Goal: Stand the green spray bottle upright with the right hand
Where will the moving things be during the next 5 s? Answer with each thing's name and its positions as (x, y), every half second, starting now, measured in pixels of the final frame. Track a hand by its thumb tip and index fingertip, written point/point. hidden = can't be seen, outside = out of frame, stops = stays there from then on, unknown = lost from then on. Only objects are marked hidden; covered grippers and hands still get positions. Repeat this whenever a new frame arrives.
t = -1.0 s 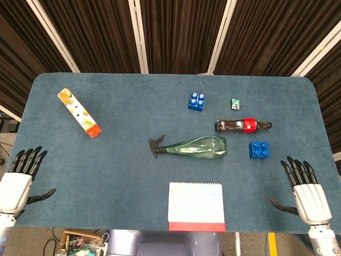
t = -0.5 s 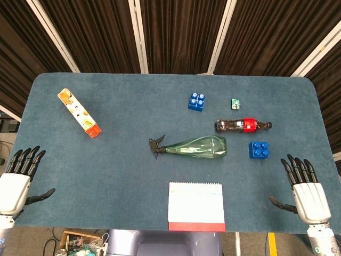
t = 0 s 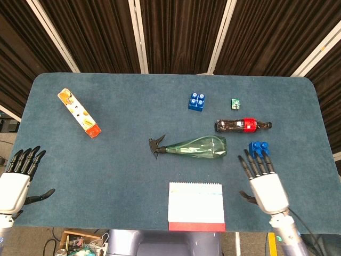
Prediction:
green spray bottle: (193, 147) (193, 147) (193, 147) (193, 147) (193, 147) (193, 146) (187, 146) (183, 146) (189, 145) (208, 149) (202, 155)
left hand: (54, 190)/(45, 151) (53, 187)/(43, 148) (48, 181)/(36, 143) (47, 178)/(34, 141) (45, 177)/(32, 140) (44, 177)/(30, 140) (43, 179)/(28, 142) (42, 183)/(27, 145) (46, 185)/(33, 146) stops
right hand: (240, 192)/(239, 156) (210, 179)/(203, 150) (187, 151)/(186, 137) (180, 146)/(178, 130) (176, 147)/(172, 129) (175, 148)/(169, 127) (172, 150)/(164, 126) (169, 152)/(161, 123) (181, 153)/(190, 111) (200, 157)/(217, 115) (193, 164)/(206, 125)

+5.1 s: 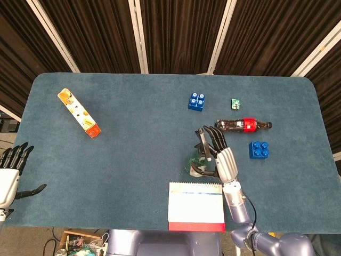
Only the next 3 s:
right hand: (192, 165)/(204, 126) (193, 164)/(205, 127) (195, 163)/(206, 126) (198, 165)/(207, 128) (200, 171)/(214, 131) (220, 179)/(231, 142) (256, 186)/(270, 150)

